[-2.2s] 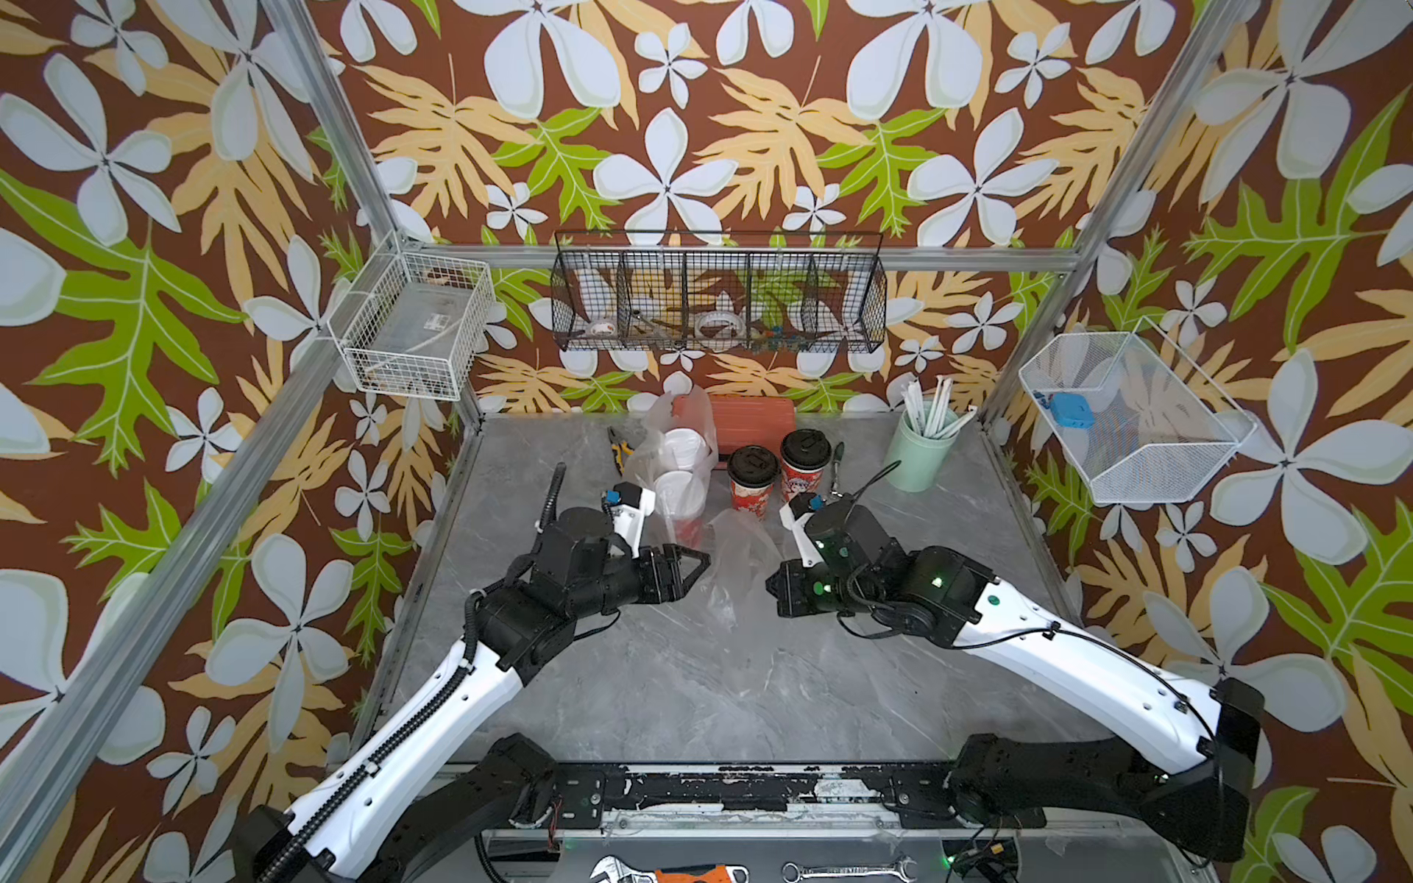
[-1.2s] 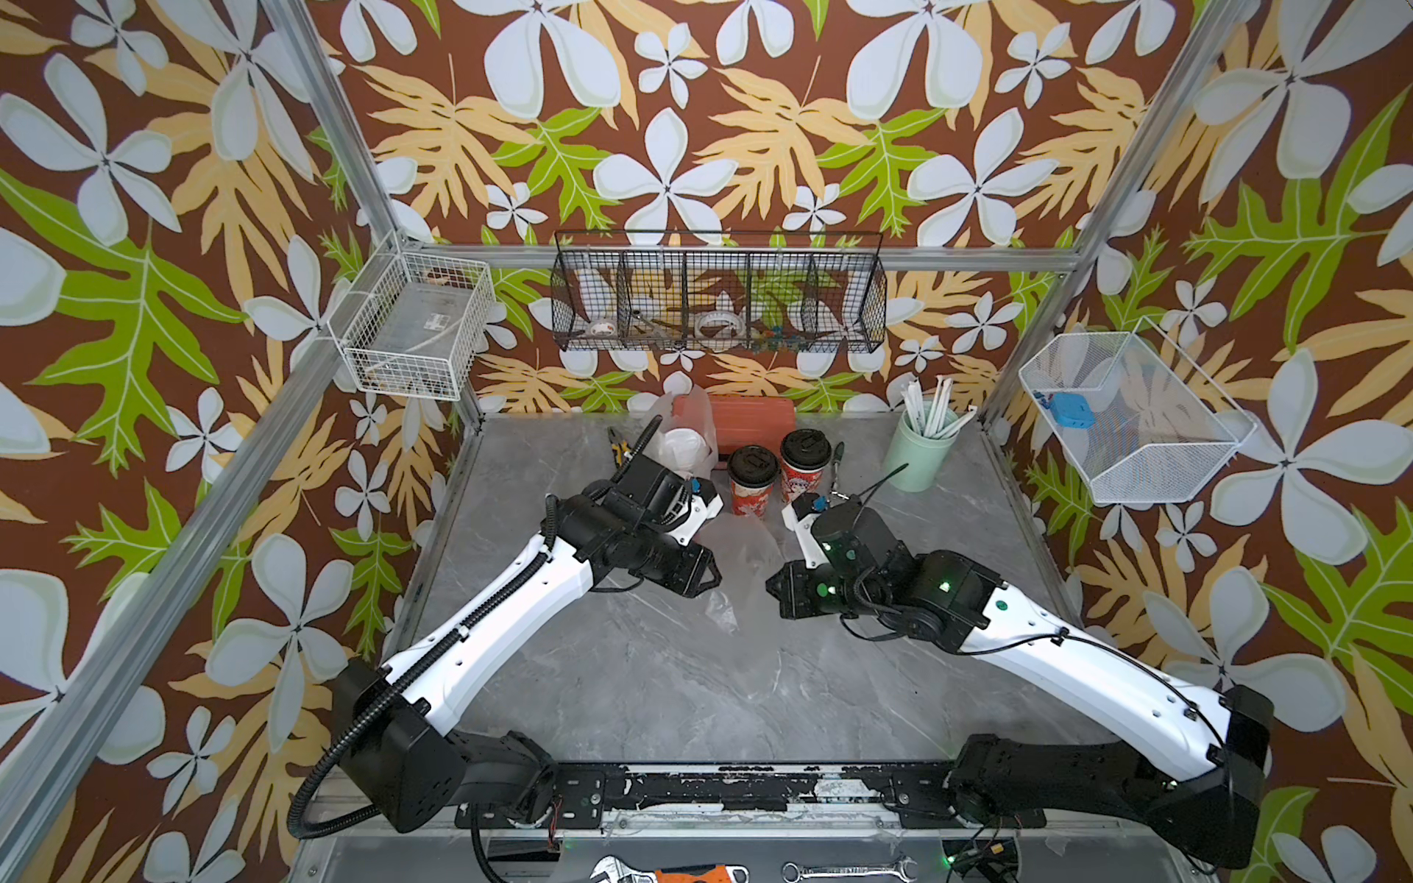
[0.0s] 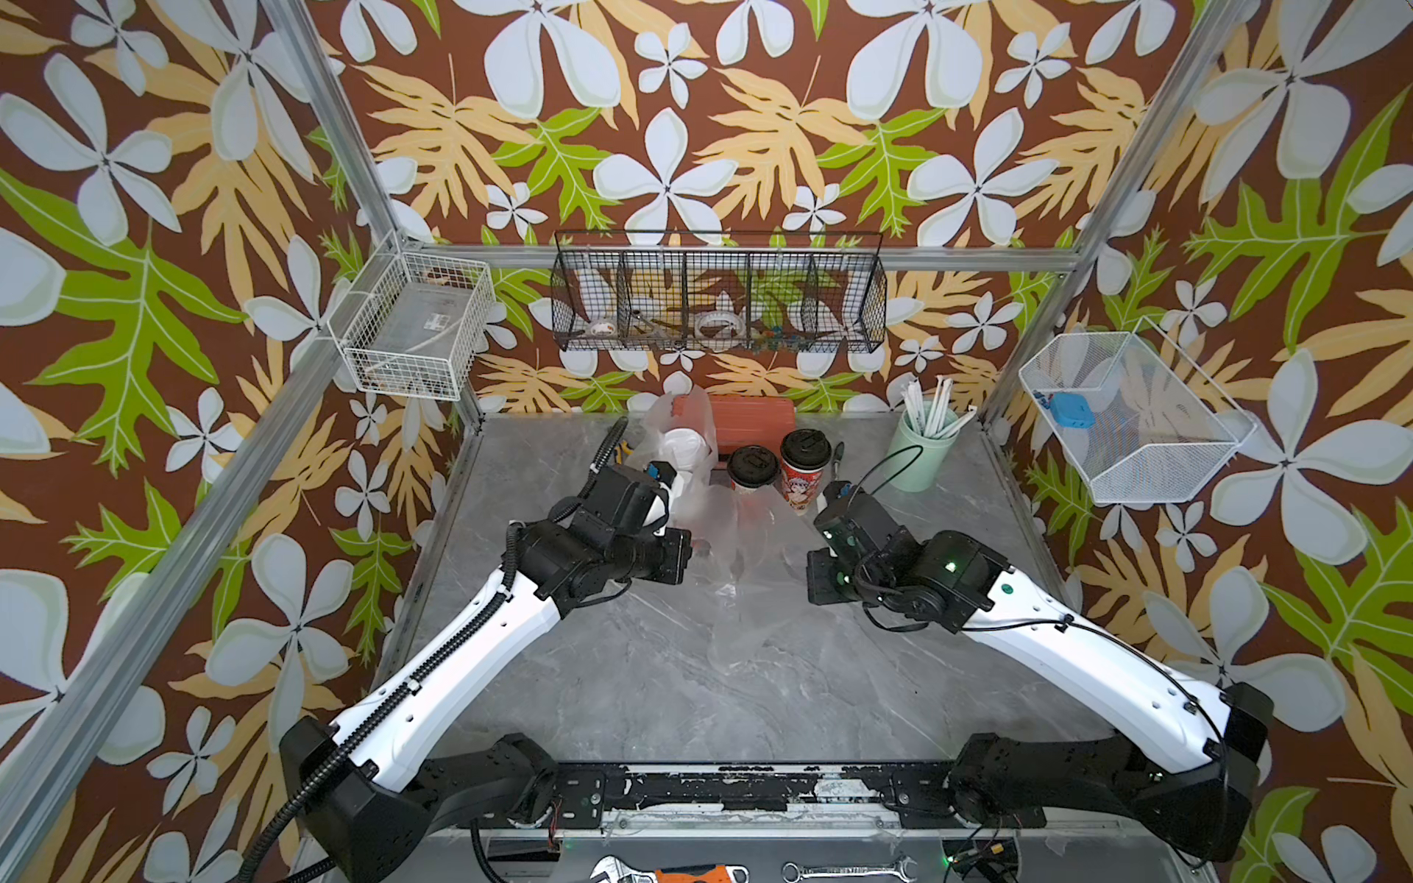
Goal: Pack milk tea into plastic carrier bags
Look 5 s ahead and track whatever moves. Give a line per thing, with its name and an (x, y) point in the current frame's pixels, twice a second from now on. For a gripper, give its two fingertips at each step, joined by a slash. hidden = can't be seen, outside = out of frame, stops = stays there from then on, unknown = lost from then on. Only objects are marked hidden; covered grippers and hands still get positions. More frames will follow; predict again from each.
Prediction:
clear plastic carrier bag: (746, 556) (740, 561) (737, 578) (734, 584) (729, 589) (727, 592) stops
robot's left gripper: (690, 553)/(691, 553) (706, 558)/(707, 558) (704, 570)/(705, 570) (699, 571)/(699, 572) (695, 577)/(695, 577) (693, 588)/(694, 588) stops
robot's right gripper: (813, 571)/(815, 570) (778, 550)/(803, 548) (805, 508)/(832, 508) (805, 504)/(831, 503) (823, 486)/(848, 486) (792, 448)/(829, 443) (782, 438)/(822, 431) (783, 440)/(824, 434) (784, 442)/(820, 436) (788, 441)/(820, 436) (801, 428)/(834, 423)

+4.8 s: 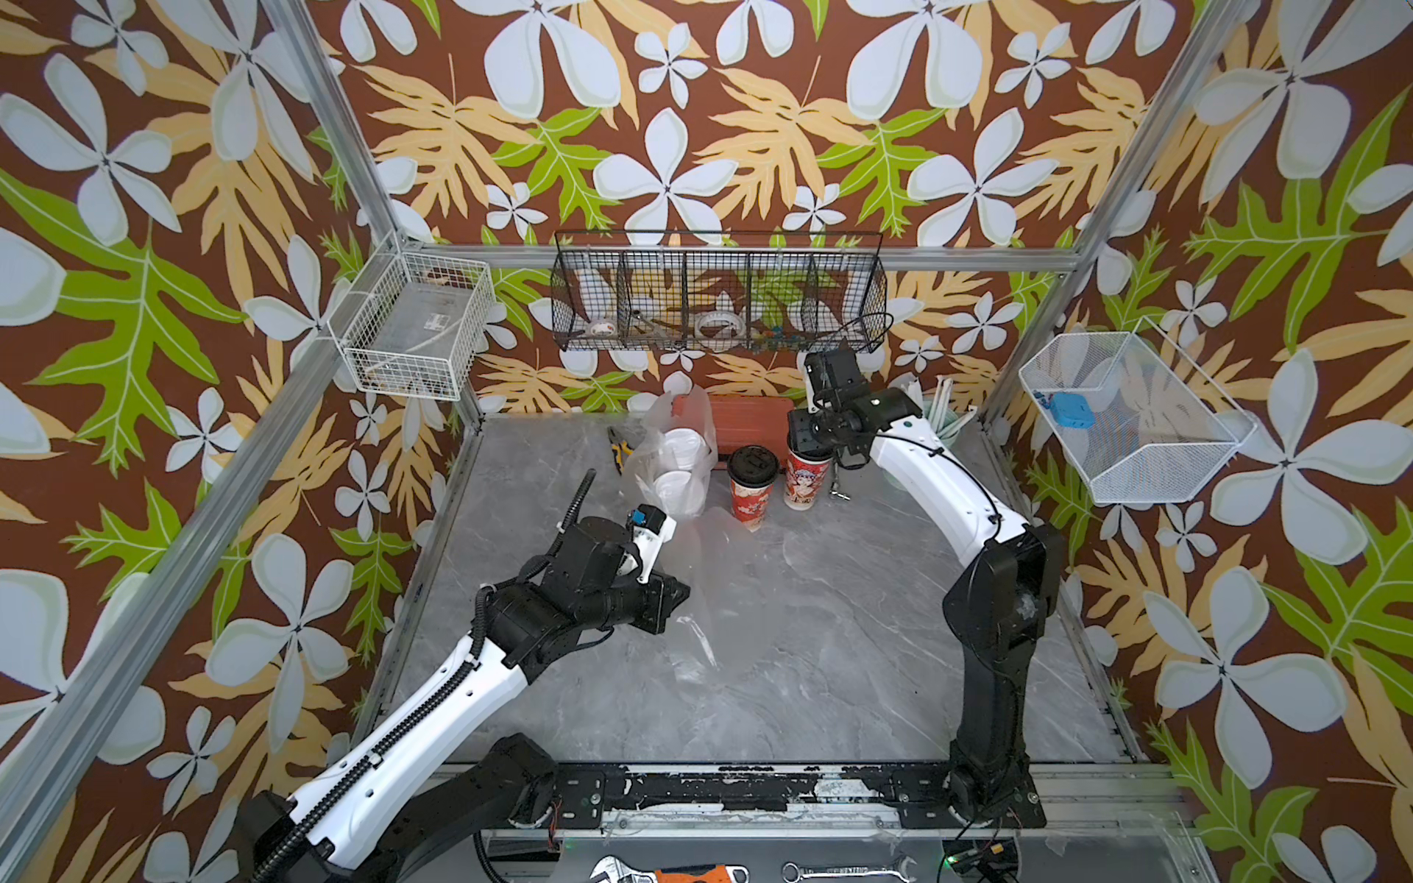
red patterned milk tea cup with black lid: (806, 464) (821, 444) (780, 454) (727, 509) (710, 529) (699, 548) (702, 566) (706, 573) (717, 565) (733, 552) (728, 558)
robot's right gripper: (794, 432)/(826, 427) (811, 412)/(848, 407) (789, 422)/(828, 414) (729, 481)/(765, 470) (706, 504)/(742, 492) (676, 524)/(711, 510) (677, 548)/(711, 532) (676, 576)/(709, 560) (698, 553)/(733, 539) stops

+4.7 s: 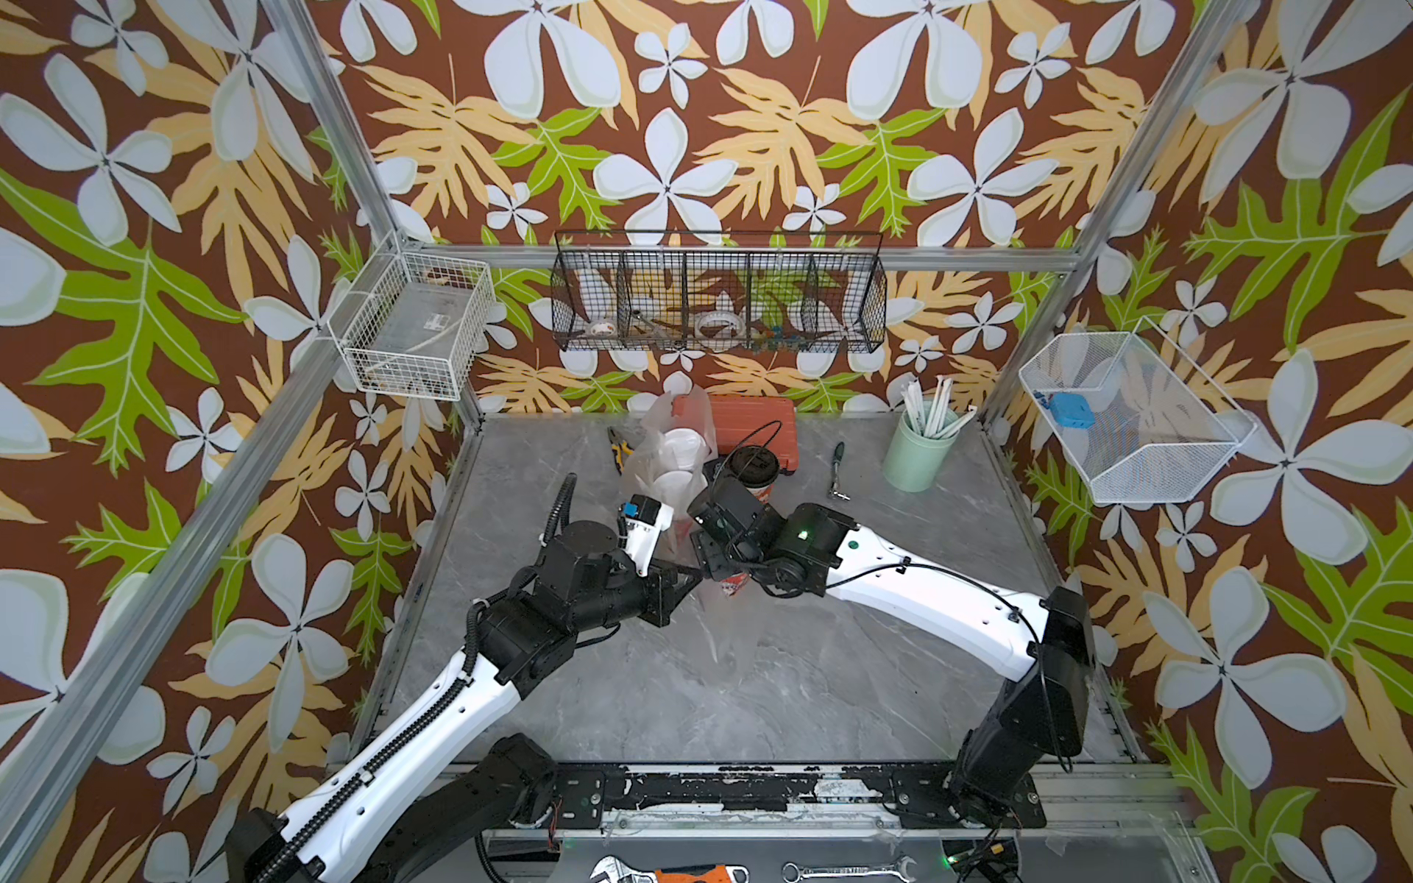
red patterned milk tea cup with black lid: (733, 552) (724, 564) (722, 567) (722, 567) (722, 567) (722, 567) (716, 572) stops
clear plastic carrier bag: (731, 596) (726, 603) (724, 605) (724, 605) (724, 605) (722, 609) (718, 614) stops
robot's right gripper: (700, 545)/(741, 529) (700, 562)/(738, 546) (696, 560)/(740, 542) (694, 531)/(743, 514) (750, 470)/(796, 461) (730, 455)/(772, 442) stops

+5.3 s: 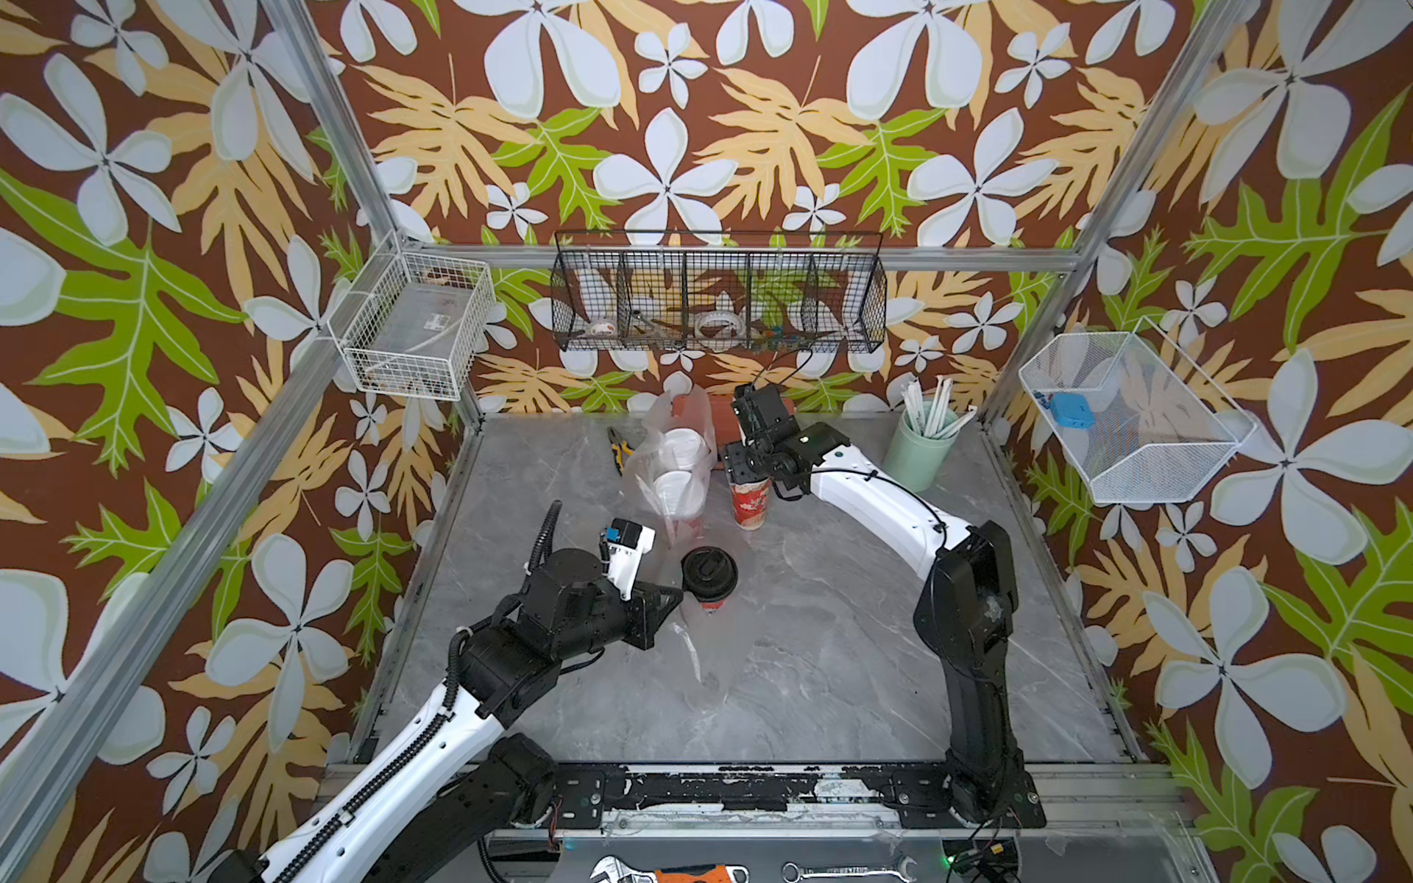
red and white milk tea cup with black lid: (751, 486) (757, 479) (772, 464) (759, 475) (736, 543) (744, 579) (743, 608) (728, 632) (721, 651) stops
robot's right gripper: (730, 461)/(767, 451) (740, 453)/(772, 445) (764, 440)/(800, 433) (771, 447)/(807, 440) (757, 511)/(788, 501) (753, 544)/(785, 535) (752, 575)/(786, 561) (706, 611)/(741, 588) (698, 636)/(732, 614) stops

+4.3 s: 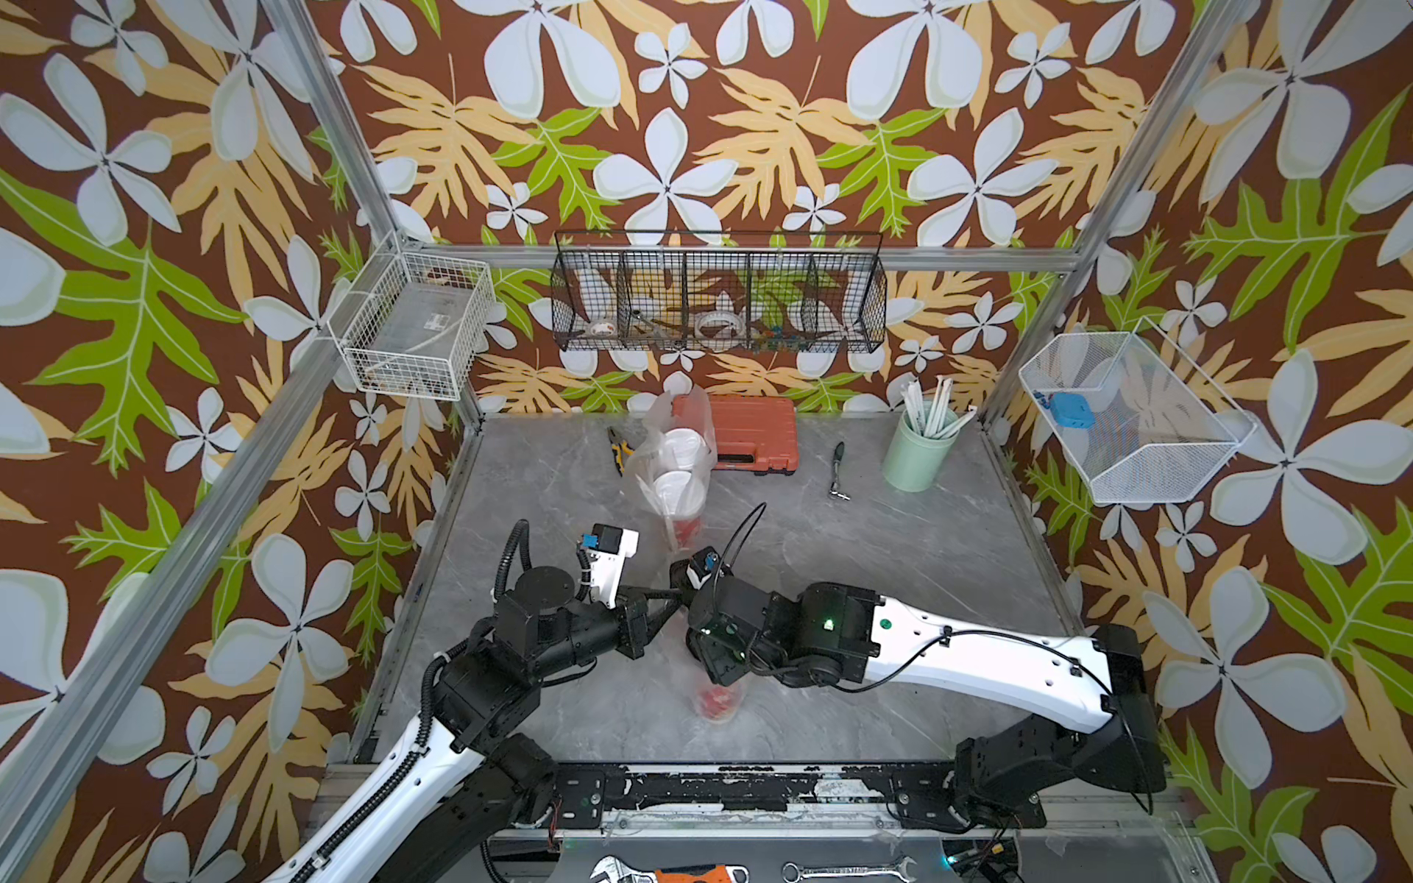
robot's right gripper: (697, 646)/(731, 625) (697, 638)/(731, 620) (698, 644)/(742, 619) (696, 621)/(742, 597) (758, 505)/(803, 495) (837, 442)/(873, 442) (694, 533)/(720, 511) (668, 552)/(682, 537) (676, 545)/(677, 544) (716, 532)/(717, 531) (743, 522)/(744, 522)

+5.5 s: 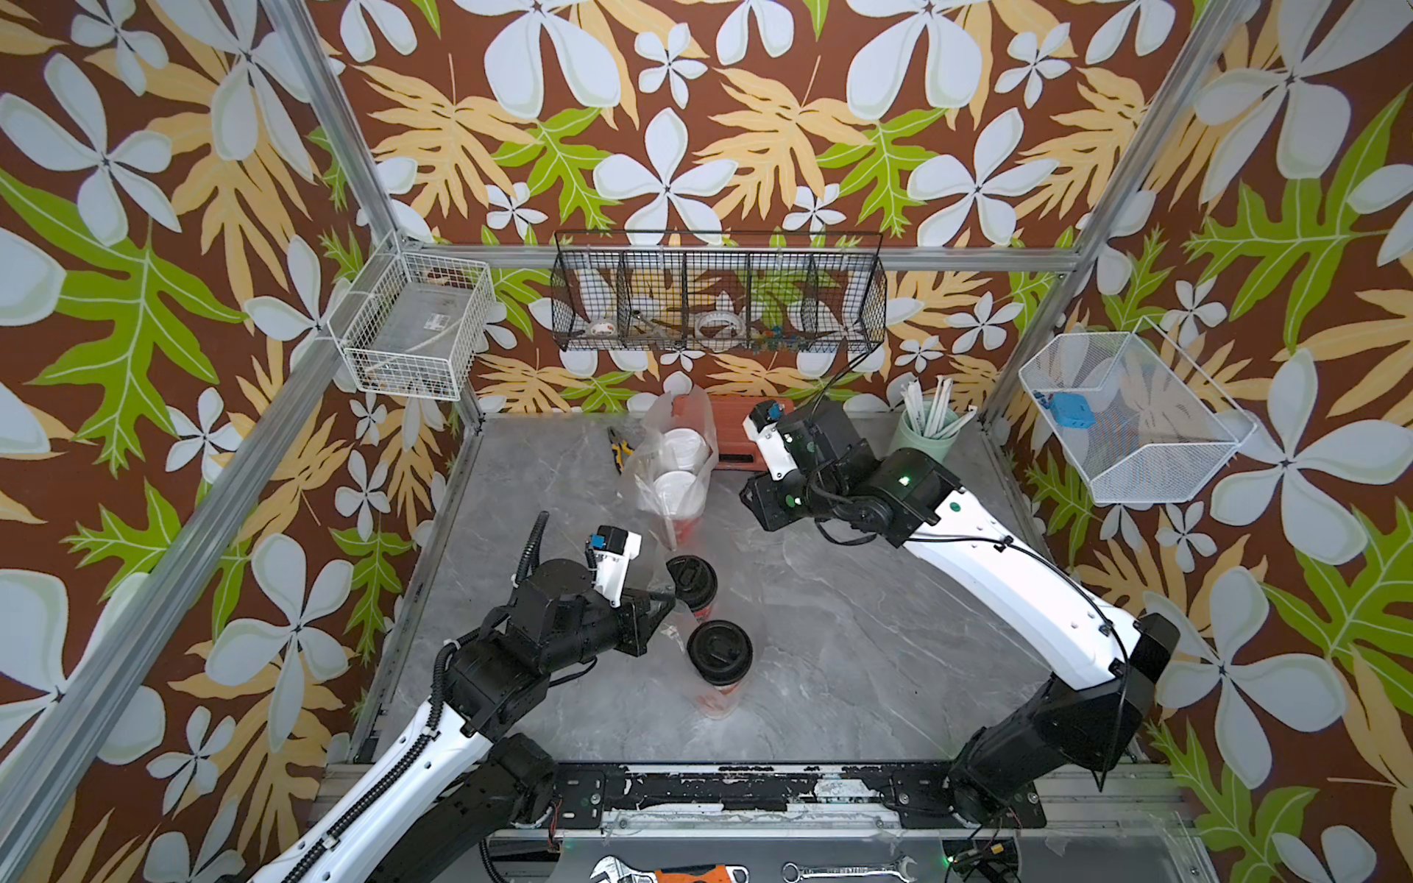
robot's right gripper: (742, 497)/(761, 489) (862, 432)/(883, 432) (936, 401)/(955, 404) (957, 415)/(977, 420) (962, 411)/(977, 417) (961, 418)/(963, 419) (968, 397)/(972, 399) (954, 401)/(965, 405) (940, 402)/(950, 405) (940, 400)/(946, 401) (943, 394)/(944, 394)

